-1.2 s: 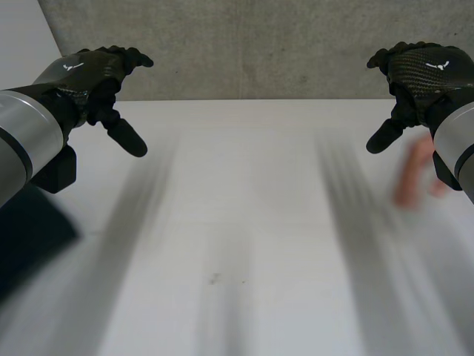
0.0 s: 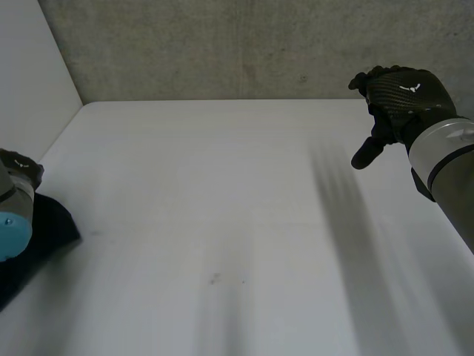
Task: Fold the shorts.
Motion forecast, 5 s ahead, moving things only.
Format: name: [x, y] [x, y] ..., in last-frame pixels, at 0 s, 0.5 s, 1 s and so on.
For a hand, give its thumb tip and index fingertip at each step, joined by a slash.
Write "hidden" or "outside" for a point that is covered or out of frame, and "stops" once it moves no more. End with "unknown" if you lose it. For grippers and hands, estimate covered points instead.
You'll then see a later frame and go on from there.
dark shorts: [11, 243] [57, 222] [172, 192] [196, 205] [209, 201] [229, 201] [267, 206] [251, 199] [247, 202] [244, 205] [240, 208]
left robot hand: [36, 204]/[41, 178] [97, 157]/[103, 141] [200, 143]/[211, 114] [140, 172]/[155, 108] [136, 206]/[148, 165] [164, 246]/[171, 213] [269, 281]/[269, 210] [186, 219]/[204, 164] [172, 219]/[189, 161] [157, 219]/[174, 159] [146, 222]/[164, 160]
right robot hand: [356, 165]/[350, 87] [360, 158]/[355, 79] [362, 156]/[356, 75] [332, 198]/[314, 135] [313, 174]/[301, 136] [294, 152]/[287, 125] [296, 152]/[285, 92] [351, 212]/[337, 149] [345, 220]/[330, 168] [338, 227]/[323, 187] [334, 234]/[317, 202]

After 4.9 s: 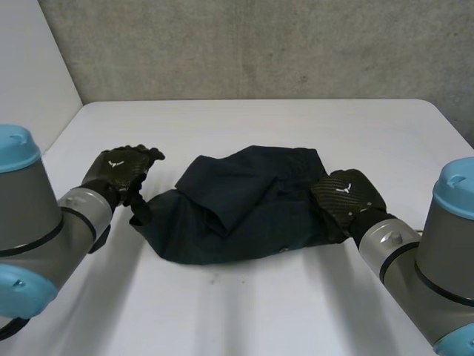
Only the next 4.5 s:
dark shorts: [241, 208] [239, 210] [235, 201] [224, 177] [232, 238] [238, 242] [241, 236] [232, 167] [219, 111] [220, 195]
left robot hand: [146, 219]/[162, 156] [148, 232]/[169, 175] [140, 218]/[161, 171] [105, 131]/[116, 108] [129, 184]/[142, 155] [144, 214]/[164, 172] [149, 225]/[166, 191] [147, 209]/[156, 189] outside [124, 100]/[127, 79]
right robot hand: [333, 234]/[317, 202] [336, 236]/[318, 202] [340, 217]/[322, 184] [344, 144]/[331, 122] [328, 180]/[312, 154] [321, 218]/[305, 169] [312, 232]/[298, 186] [311, 200]/[301, 174] outside [326, 110]/[312, 88]

